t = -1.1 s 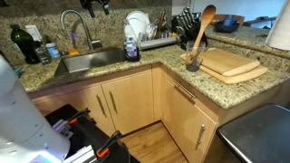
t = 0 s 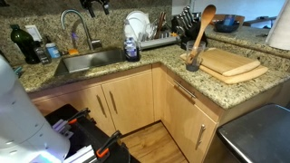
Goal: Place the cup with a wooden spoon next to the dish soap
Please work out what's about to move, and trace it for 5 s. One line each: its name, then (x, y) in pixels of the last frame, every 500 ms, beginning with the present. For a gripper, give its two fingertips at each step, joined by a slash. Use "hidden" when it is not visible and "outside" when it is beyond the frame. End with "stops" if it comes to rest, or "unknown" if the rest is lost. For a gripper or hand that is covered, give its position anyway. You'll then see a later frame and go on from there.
gripper: (108, 13)/(95, 16) outside outside/(144, 0) (199, 21)/(188, 19) (198, 32)/(190, 28) (203, 42)/(196, 37) (201, 48)/(196, 42) (198, 39)/(195, 32) (192, 51)/(193, 44) (195, 54)/(197, 48) (195, 57)/(197, 52)

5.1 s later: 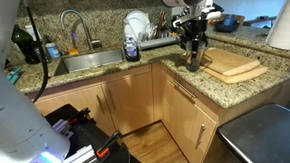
clear plastic cup: (194, 56) (195, 57) (193, 55) (183, 40) (176, 39) (169, 42) (162, 44) (154, 45) (150, 46) stops
wooden spoon: (202, 34) (204, 34) (203, 31) (187, 20) (176, 19) (168, 22) (162, 25) (159, 27) (157, 28) stops
gripper: (195, 57)/(196, 53) (195, 56)/(195, 55) (194, 53)/(194, 52) (182, 29)/(182, 28) (183, 36)/(183, 35) (165, 32)/(165, 32) (159, 38)/(159, 38) (154, 42)/(154, 41) (148, 43)/(148, 42) (150, 43)/(149, 42) (151, 44)/(149, 40)

